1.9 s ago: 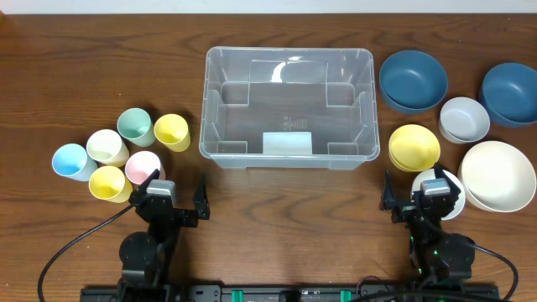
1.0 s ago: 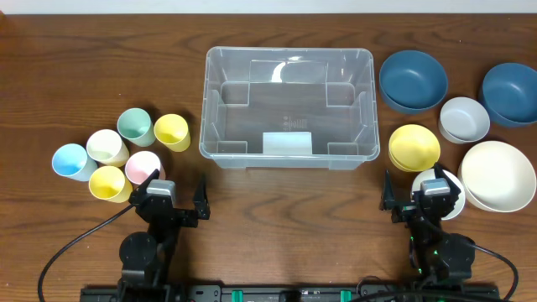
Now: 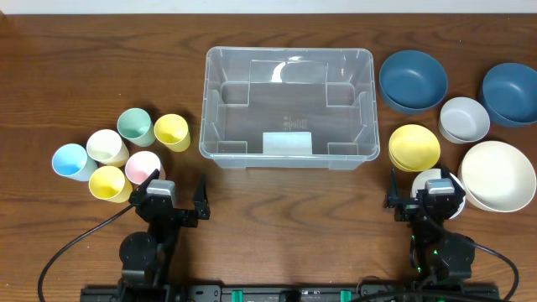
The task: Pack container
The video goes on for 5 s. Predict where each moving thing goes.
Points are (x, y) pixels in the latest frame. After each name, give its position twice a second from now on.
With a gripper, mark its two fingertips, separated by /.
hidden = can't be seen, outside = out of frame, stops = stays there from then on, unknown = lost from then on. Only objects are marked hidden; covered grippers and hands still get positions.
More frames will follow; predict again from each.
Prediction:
large blue bowl: (413, 81) (413, 81) (413, 81) (413, 81) (413, 81) (413, 81) (410, 80) (401, 83) (406, 85) (417, 62) (360, 42)
robot's right gripper: (394, 169)/(441, 167) (406, 165)/(455, 167) (442, 97)/(497, 108) (429, 93)/(470, 107) (439, 87)/(472, 112) (413, 93)/(435, 113) (413, 104)/(424, 113) (421, 106)/(421, 106) (434, 108)/(434, 108) (464, 72)/(464, 72) (394, 46)/(394, 46)

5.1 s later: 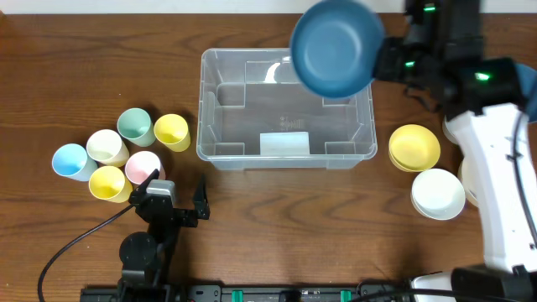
large blue bowl: (337, 48) (315, 84) (316, 85) (315, 90) (315, 97) stops
robot's right gripper: (377, 55)/(377, 55) (354, 84)/(354, 84) (353, 84)/(353, 84) (351, 88)/(351, 88) (347, 87)/(355, 87) (346, 83)/(359, 84) (452, 71)/(473, 81) (513, 93)/(530, 110) (533, 118)/outside (518, 116)/(528, 132) (521, 116)/(527, 125)

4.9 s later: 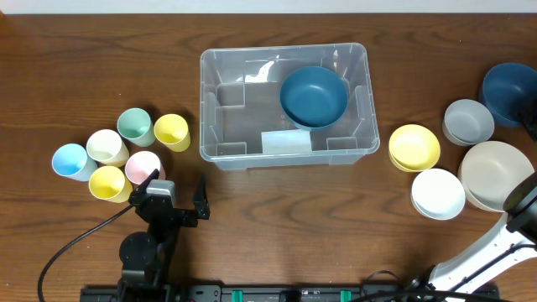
large blue bowl: (512, 94) (506, 94) (498, 96) (505, 37) (332, 30) (322, 62) (316, 86) (318, 93) stops
small grey bowl: (468, 122) (462, 127) (455, 131) stops
robot's right gripper: (522, 115)/(528, 125) (518, 123)/(519, 124) (521, 122)/(521, 122) (528, 57)/(528, 57) (374, 33)/(374, 33) (354, 72)/(354, 72) (351, 89)/(351, 89) (340, 97)/(361, 98) (367, 67)/(396, 71) (454, 93)/(479, 107) (455, 128)/(475, 144)

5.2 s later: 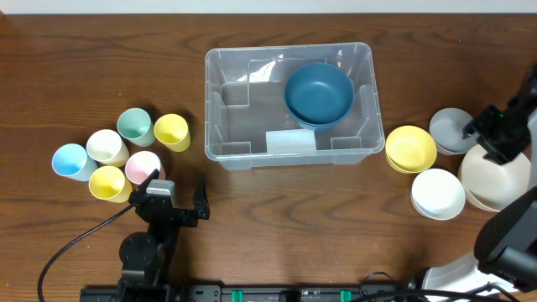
large cream bowl: (497, 176) (497, 176) (497, 176) (492, 176) (495, 168) (515, 127) (465, 75) (356, 63) (323, 79) (320, 92) (320, 92)
small white bowl: (438, 194) (438, 194) (438, 194) (428, 199) (409, 209) stops
robot's right gripper: (467, 138)/(485, 156) (497, 167)/(511, 188) (497, 202)/(507, 223) (500, 211)/(500, 212) (503, 208)/(503, 208) outside (495, 97)/(495, 97) (397, 68)/(399, 69) (361, 83)/(361, 83) (345, 88)/(369, 93) (353, 92)/(374, 95)

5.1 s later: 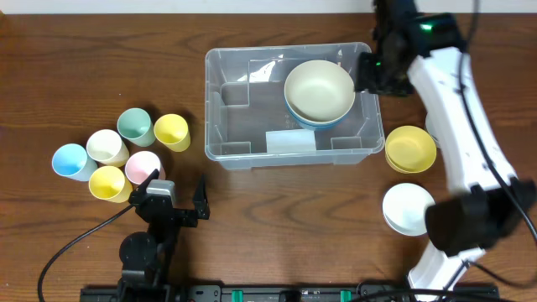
small grey bowl: (450, 125) (450, 125) (450, 125) (450, 125) (449, 131) (452, 144) (474, 112) (384, 62) (329, 61) (290, 72) (251, 82)
robot's right gripper: (361, 85)/(384, 89) (445, 88)/(469, 101) (432, 94)/(455, 107) (425, 114)/(446, 126) (419, 128)/(434, 136) (430, 133)/(430, 133) (456, 99)/(456, 99) (366, 57)/(366, 57) (234, 91)/(234, 91) (220, 87)/(220, 86) (228, 96)/(228, 96)

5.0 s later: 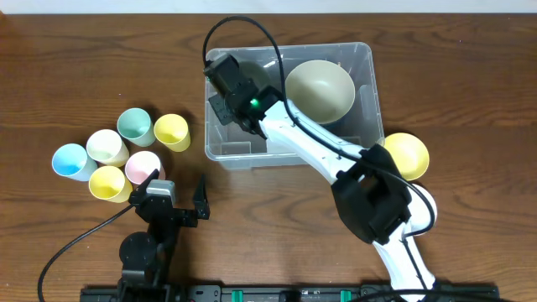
small grey bowl: (248, 83) (255, 95) stops
small yellow bowl: (404, 157) (404, 157) (404, 157) (404, 157) (404, 157) (404, 156) (405, 155) (406, 153) (370, 139) (316, 119) (262, 99)
robot's right gripper: (228, 96)/(229, 96) (237, 95)/(246, 91) (234, 95)/(246, 89) (309, 73)/(341, 69) (430, 107)/(459, 121) (434, 154)/(457, 169) (420, 165)/(435, 175) (425, 167)/(425, 167) (447, 138)/(447, 138) (426, 69)/(427, 69) (275, 73)/(279, 72)

